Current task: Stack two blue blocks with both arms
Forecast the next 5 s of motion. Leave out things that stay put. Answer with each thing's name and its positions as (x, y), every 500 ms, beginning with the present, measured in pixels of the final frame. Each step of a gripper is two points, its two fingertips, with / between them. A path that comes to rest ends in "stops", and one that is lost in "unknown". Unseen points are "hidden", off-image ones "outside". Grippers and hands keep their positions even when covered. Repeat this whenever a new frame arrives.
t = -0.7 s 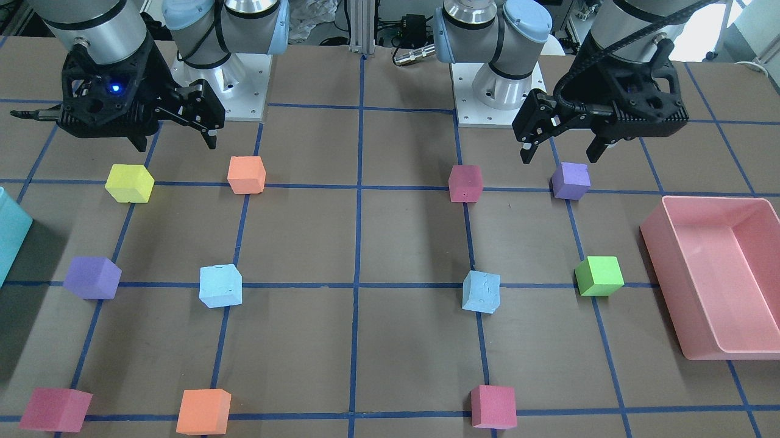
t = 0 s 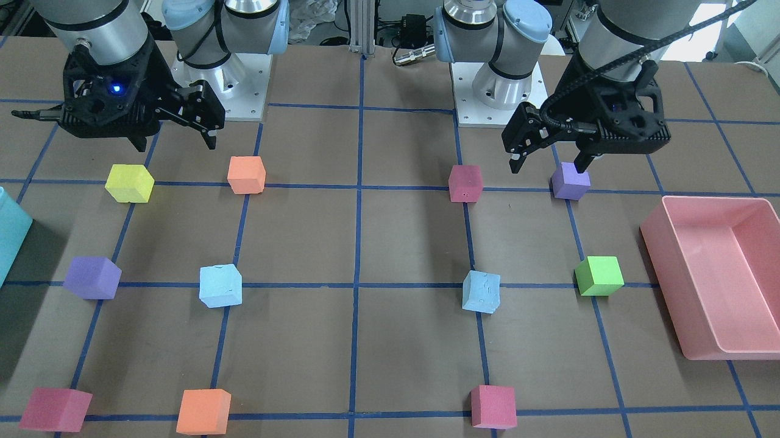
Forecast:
light blue block: (221, 286) (221, 286) (221, 286) (221, 286) (221, 286) (221, 286) (224, 287) (242, 291) (284, 308) (331, 328) (351, 334)
light blue block: (481, 292) (481, 292) (481, 292) (481, 292) (481, 292) (481, 292) (481, 292) (481, 292) (486, 295) (492, 298) (496, 305)
robot's left gripper: (574, 171)/(515, 171) (541, 239)/(488, 239) (510, 275)/(463, 274) (503, 283)/(459, 281) (498, 284)/(455, 282) (502, 289)/(459, 287) (501, 291)/(460, 289) (492, 292)/(466, 291) (499, 295)/(473, 293) (504, 295)/(479, 293) (510, 303)/(484, 301)
robot's right gripper: (213, 147)/(149, 149) (214, 150)/(151, 153) (222, 205)/(164, 211) (213, 275)/(160, 286) (222, 290)/(173, 298) (239, 285)/(193, 292) (245, 283)/(204, 291) (248, 288)/(220, 294) (318, 313)/(288, 317) (359, 333)/(331, 332) (364, 333)/(336, 331)

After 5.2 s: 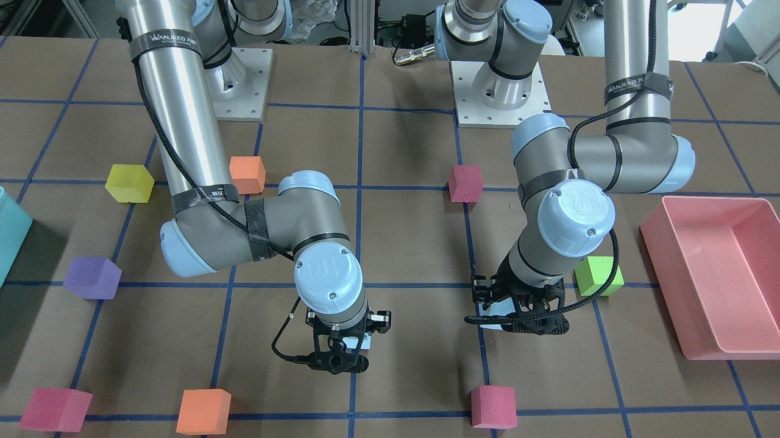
light blue block: (498, 309) (492, 312) (485, 315) (454, 320) (405, 324) (384, 320) (362, 317) stops
robot's left gripper: (512, 307)/(486, 306) (518, 314)/(491, 313) (511, 316)/(483, 316) (478, 318)/(449, 318) (417, 330)/(388, 331) (385, 323)/(357, 323) (379, 317)/(351, 317) (376, 316)/(349, 317) (381, 313)/(332, 315) (428, 301)/(372, 301) (537, 222)/(475, 217)
robot's right gripper: (368, 330)/(340, 328) (376, 328)/(339, 325) (370, 323)/(322, 319) (306, 285)/(250, 281) (253, 232)/(195, 230) (234, 195)/(173, 193) (211, 188)/(150, 185) (212, 165)/(152, 162) stops

